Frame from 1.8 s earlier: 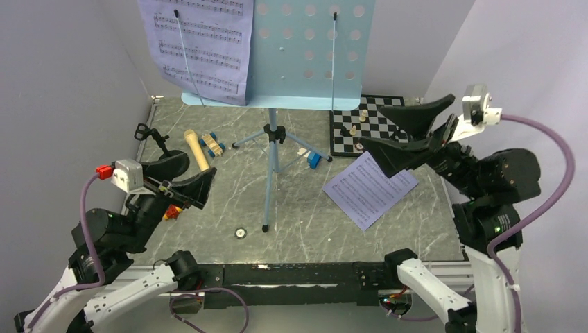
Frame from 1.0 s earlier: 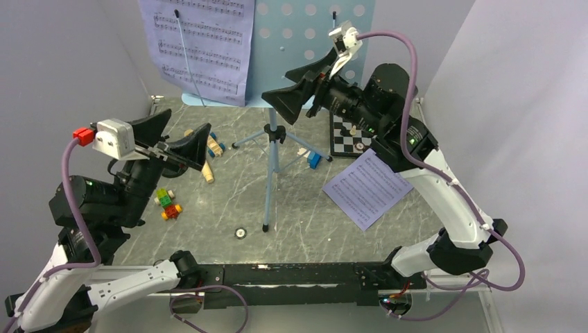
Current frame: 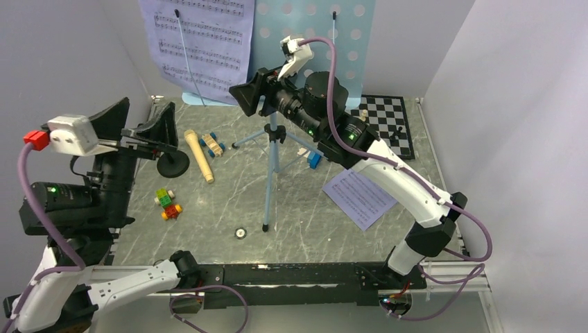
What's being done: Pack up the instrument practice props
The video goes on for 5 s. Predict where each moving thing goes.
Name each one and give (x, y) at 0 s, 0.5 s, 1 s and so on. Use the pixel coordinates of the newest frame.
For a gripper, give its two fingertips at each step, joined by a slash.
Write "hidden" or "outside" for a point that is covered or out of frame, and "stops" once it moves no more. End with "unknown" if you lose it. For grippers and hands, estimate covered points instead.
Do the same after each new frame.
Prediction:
lavender sheet music page: (199, 46) (199, 46) (199, 46) (200, 45) (201, 45) (202, 45) (200, 45) (217, 43) (288, 45) (347, 57) (333, 102)
robot's left gripper: (130, 96)/(173, 100) (146, 82)/(189, 87) (159, 71)/(194, 75) (167, 55)/(193, 55) (173, 47)/(192, 49) (183, 45)/(192, 46) (188, 46)/(188, 46) (187, 49)/(187, 49) (186, 50)/(186, 50) (181, 52)/(196, 54) (162, 82)/(189, 82)
robot's right gripper: (231, 88)/(250, 81) (229, 83)/(241, 79) (233, 81)/(240, 78) (237, 79)/(238, 79) (237, 80)/(237, 80) (237, 80)/(237, 80) (237, 81)/(237, 80) (247, 78)/(247, 78) (309, 76)/(310, 76) (347, 112)/(347, 112) (351, 159)/(351, 159)

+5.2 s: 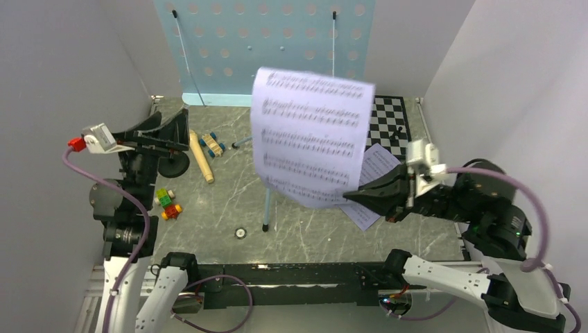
lavender sheet music page: (311, 138) (299, 198) (347, 164) (375, 132) (367, 149) (381, 161) (386, 158) (373, 159) (371, 173) (369, 177) (366, 179)
robot's left gripper: (159, 111)/(184, 107) (173, 141)/(193, 135) (179, 148)/(197, 142) (181, 148)/(198, 142) (190, 155)/(207, 149) (198, 158)/(213, 153) (202, 160)/(216, 155) (206, 160)/(221, 154) stops
robot's right gripper: (342, 192)/(342, 191) (350, 202)/(350, 201) (380, 162)/(380, 162) (391, 105)/(391, 105) (370, 155)/(370, 155) (372, 180)/(372, 180) (366, 176)/(366, 176) (370, 141)/(370, 141) (363, 192)/(363, 192) (361, 190)/(369, 201) (369, 169)/(381, 181)

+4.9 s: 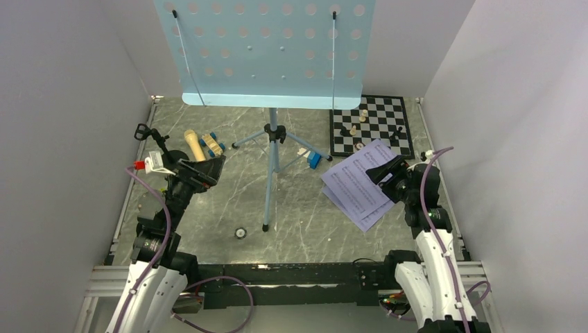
robot's left gripper: (209, 162)/(223, 155) (210, 163)/(226, 157) (234, 161)/(256, 171) (237, 130)/(258, 142) (252, 103)/(270, 119) (256, 92)/(272, 109) (255, 90)/(275, 106) (261, 92)/(281, 109) (270, 89)/(283, 101) (277, 96)/(280, 99) (277, 97)/(280, 100)
robot's right gripper: (368, 171)/(380, 183) (345, 164)/(360, 167) (333, 168)/(350, 168) (326, 164)/(342, 162) (322, 168)/(335, 166) (319, 168)/(332, 166) (317, 167)/(330, 166) (316, 168)/(329, 167) (313, 166)/(325, 166) (306, 160)/(319, 160) (291, 144)/(303, 145)

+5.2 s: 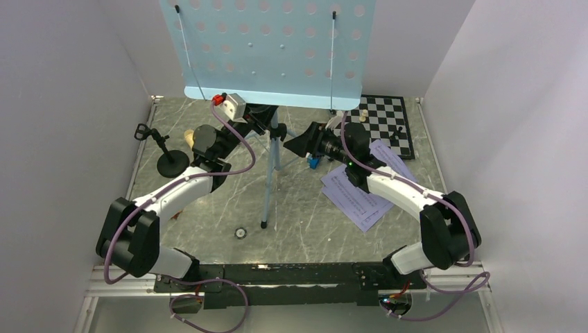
robot's right gripper: (284, 144)/(295, 144) (280, 138)/(285, 137) (279, 138)/(280, 138) (280, 136)/(281, 136) (282, 138)/(282, 137) (282, 152)/(303, 134) (280, 189)/(303, 175) (291, 146)/(300, 155) (281, 136)/(283, 148) (278, 135)/(279, 140) (278, 137)/(279, 140)

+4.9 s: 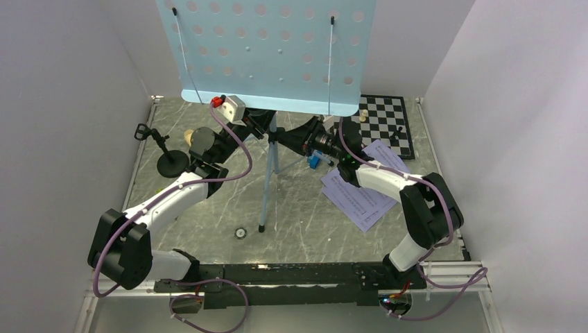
light blue tripod music stand: (270, 77) (269, 77) (270, 77) (271, 78) (274, 79) (275, 79) (283, 81) stops
robot's right gripper: (278, 136)/(279, 140) (276, 137)/(280, 138) (274, 139)/(281, 142) (276, 141)/(276, 142) (281, 143)/(283, 142) (283, 139)/(284, 138) (289, 145)/(296, 139) (287, 153)/(315, 137) (295, 178)/(314, 176) (289, 144)/(293, 154) (285, 139)/(285, 145)

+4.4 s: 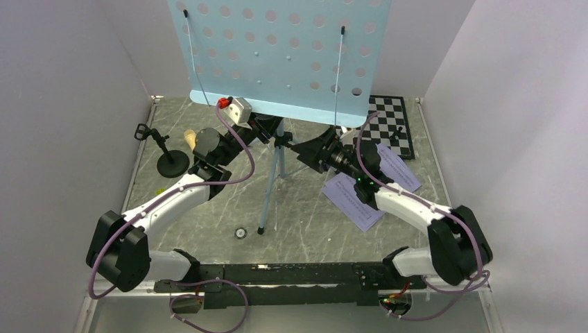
robot's left gripper: (281, 106)/(285, 109) (281, 106)/(285, 110) (281, 106)/(285, 109) (283, 107)/(287, 110) (284, 107)/(288, 111) (286, 108)/(290, 111) (283, 109)/(287, 112) (277, 110)/(281, 113) (272, 123)/(283, 130) (264, 136)/(279, 146) (253, 146)/(269, 157)
robot's right gripper: (291, 147)/(297, 157) (285, 139)/(286, 147) (283, 140)/(284, 143) (288, 141)/(292, 140) (289, 142)/(292, 140) (290, 144)/(293, 141) (296, 150)/(313, 138) (300, 159)/(324, 147) (302, 163)/(325, 152) (305, 167)/(332, 156) (325, 145)/(343, 144)

